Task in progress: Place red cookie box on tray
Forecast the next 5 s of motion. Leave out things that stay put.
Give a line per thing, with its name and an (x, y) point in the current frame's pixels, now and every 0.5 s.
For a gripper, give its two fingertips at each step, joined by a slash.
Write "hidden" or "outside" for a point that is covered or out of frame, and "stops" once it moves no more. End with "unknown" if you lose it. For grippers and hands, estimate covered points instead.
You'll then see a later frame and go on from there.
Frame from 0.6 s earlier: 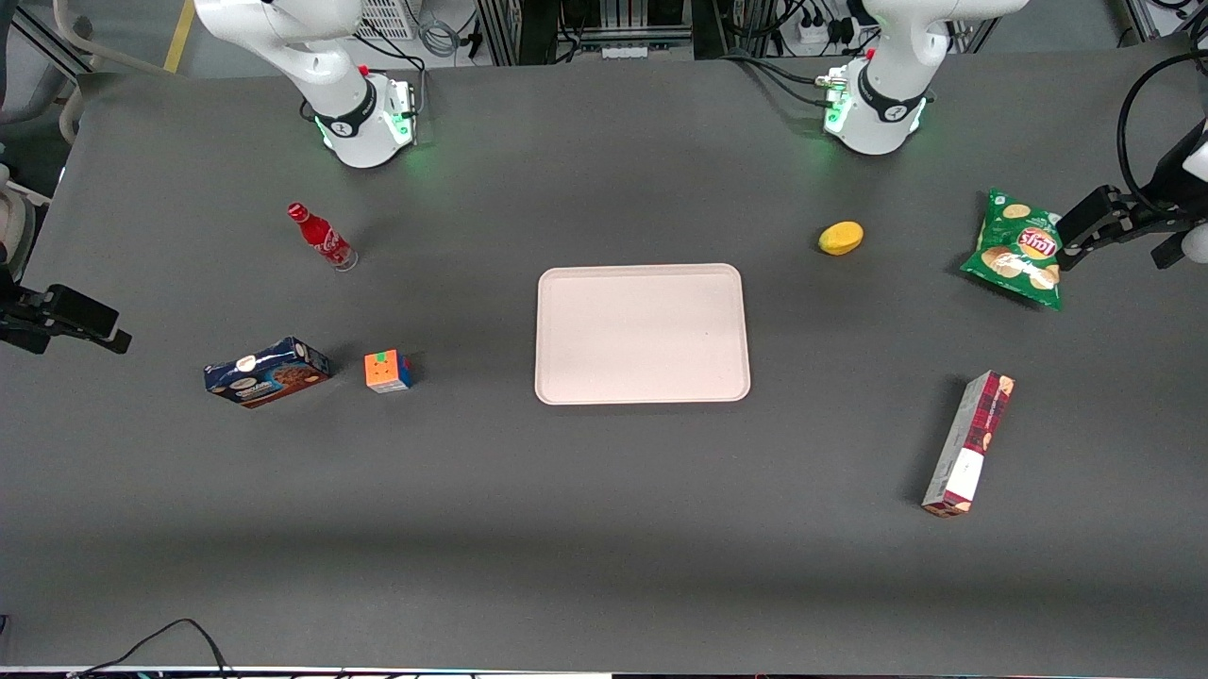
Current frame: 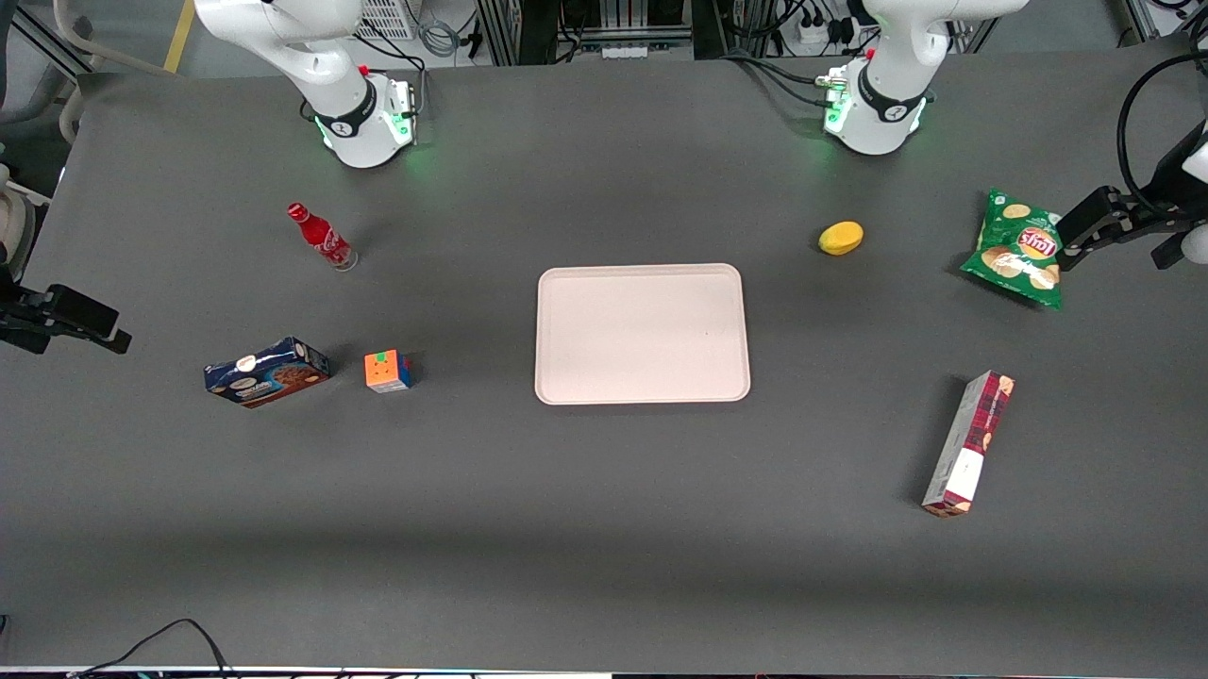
red cookie box: (968, 443) (968, 443) (968, 443) (968, 443) (968, 443) (968, 443) (968, 443) (972, 444) (981, 425) (943, 354) (829, 300)
gripper: (1060, 265)/(1149, 263) (1050, 263)/(1139, 267) (1024, 310)/(1105, 327) (1015, 382)/(1088, 407) (986, 417)/(1049, 444) (951, 434)/(1007, 459) (944, 439)/(990, 460) (959, 449)/(969, 454) (973, 441)/(982, 445) (955, 357)/(966, 360) (795, 289)/(805, 289)

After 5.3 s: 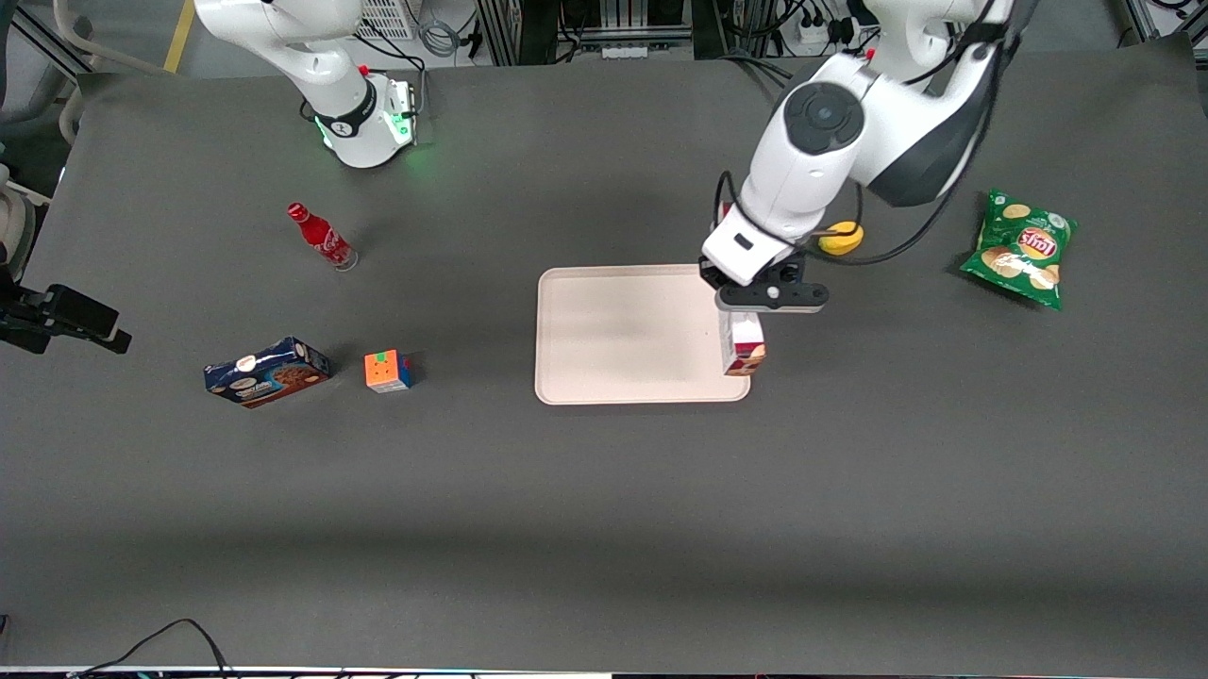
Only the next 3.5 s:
red cookie box: (738, 290) (724, 301) (719, 313) (723, 322) stops
gripper: (730, 297)/(739, 297) (716, 306)/(724, 306) (713, 318)/(721, 318) (719, 327)/(726, 327) (712, 334)/(738, 334) (714, 348)/(768, 344) (847, 352)/(913, 349) (1007, 308)/(1084, 305)

